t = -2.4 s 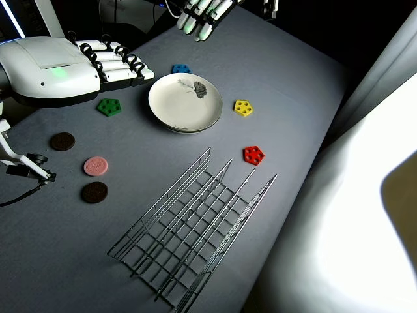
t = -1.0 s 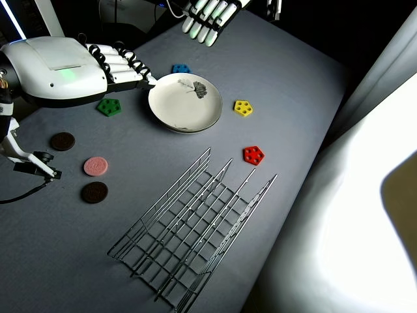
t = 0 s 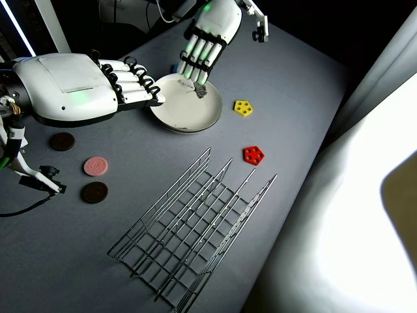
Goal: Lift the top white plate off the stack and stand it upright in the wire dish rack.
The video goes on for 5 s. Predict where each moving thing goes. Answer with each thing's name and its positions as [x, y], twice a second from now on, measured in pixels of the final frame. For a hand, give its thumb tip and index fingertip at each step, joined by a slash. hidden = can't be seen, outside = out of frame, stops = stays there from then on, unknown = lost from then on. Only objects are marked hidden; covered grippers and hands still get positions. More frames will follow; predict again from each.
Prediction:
white plate with flower print: [185, 102] [185, 102] [185, 102] [186, 103] [184, 105] [177, 109] [175, 110] stops
left robot hand: [109, 85]/[145, 76] [113, 83]/[147, 74] [118, 86]/[150, 76] [122, 88]/[154, 78] [124, 90]/[155, 79] [134, 95]/[166, 83] [140, 101]/[171, 89] [146, 119]/[179, 110] [149, 118]/[182, 106] [147, 113]/[175, 96] [148, 112]/[173, 97]
right robot hand: [186, 37]/[180, 72] [189, 44]/[183, 82] [189, 48]/[185, 87] [188, 51]/[185, 90] [184, 54]/[182, 94] [163, 61]/[162, 96] [163, 61]/[160, 98] [162, 61]/[158, 101] stops

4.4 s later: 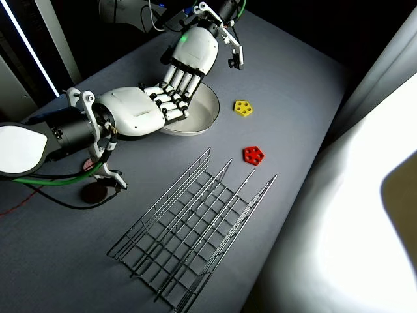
white plate with flower print: [174, 112] [175, 112] [176, 113] [177, 113] [179, 110] [179, 106] [184, 102] [201, 96] [218, 89] [233, 95] [248, 102]
left robot hand: [147, 113]/[176, 96] [148, 112]/[174, 97] [149, 112]/[171, 98] [149, 111]/[169, 99] [155, 104]/[173, 94] [160, 93]/[180, 86] [167, 88]/[186, 81] [183, 80]/[205, 72] [200, 72]/[223, 63] [217, 74]/[243, 67] [235, 77]/[262, 70]
right robot hand: [163, 62]/[159, 101] [164, 62]/[160, 102] [165, 62]/[162, 102] [166, 61]/[164, 102] [185, 59]/[191, 100] [203, 53]/[214, 92] [214, 50]/[223, 85] [226, 57]/[235, 91] [238, 64]/[246, 96] [242, 64]/[251, 96] [246, 63]/[255, 95]

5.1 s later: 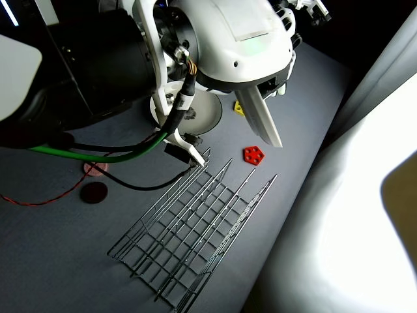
white plate with flower print: [253, 100] [266, 107] [283, 112] [293, 116] [302, 120] [303, 120] [298, 117] [285, 116] [271, 114] [255, 112] [228, 114]
left robot hand: [240, 75]/[268, 69] [251, 77]/[282, 76] [265, 79]/[301, 82] [270, 83]/[310, 91] [275, 87]/[319, 100] [271, 86]/[319, 103] [262, 83]/[314, 103] [248, 88]/[296, 98] [234, 93]/[278, 92] [217, 98]/[257, 89] [191, 104]/[225, 96]

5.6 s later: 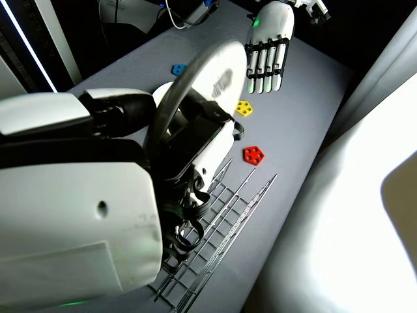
white plate with flower print: [195, 116] [198, 148] [199, 166] [194, 141] [188, 162] [189, 172] [193, 178] [197, 179] [197, 183] [206, 187] [214, 192]
left robot hand: [158, 111]/[187, 103] [163, 133]/[191, 129] [166, 149]/[195, 147] [160, 127]/[189, 123] [153, 143]/[183, 141] [157, 157]/[185, 155] [163, 162]/[192, 160] [166, 167]/[194, 167] [167, 169]/[196, 170] [180, 172]/[208, 174] [192, 174]/[219, 177]

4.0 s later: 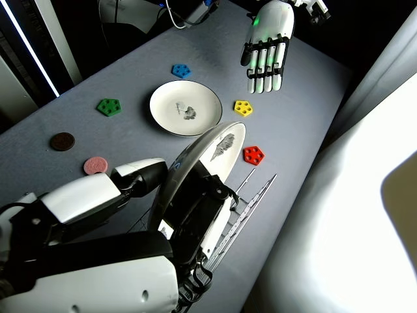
white plate with flower print: [197, 183] [206, 187] [214, 192] [220, 190] [220, 198] [216, 210] [216, 209] stops
left robot hand: [167, 169]/[196, 170] [180, 172]/[208, 174] [192, 174]/[219, 177] [197, 183]/[221, 190] [201, 188]/[225, 198] [198, 197]/[223, 206] [199, 196]/[224, 204] [198, 196]/[223, 204] [197, 195]/[221, 203] [198, 191]/[223, 204] [199, 188]/[226, 204]

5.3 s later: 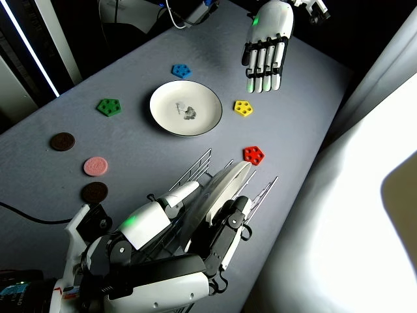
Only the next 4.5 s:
left robot hand: [200, 186]/[227, 204] [201, 180]/[230, 205] [206, 176]/[245, 205] [215, 173]/[267, 202] [225, 169]/[286, 202] [231, 160]/[303, 200] [231, 142]/[318, 197] [228, 127]/[329, 189] [209, 128]/[317, 165] [194, 128]/[308, 145]
right robot hand: [244, 65]/[250, 92] [243, 65]/[249, 91] [243, 64]/[248, 91] [242, 63]/[248, 90] [242, 61]/[248, 88] [242, 59]/[247, 85] [240, 57]/[244, 81] [239, 54]/[241, 78] [236, 53]/[239, 75] [233, 52]/[238, 72]

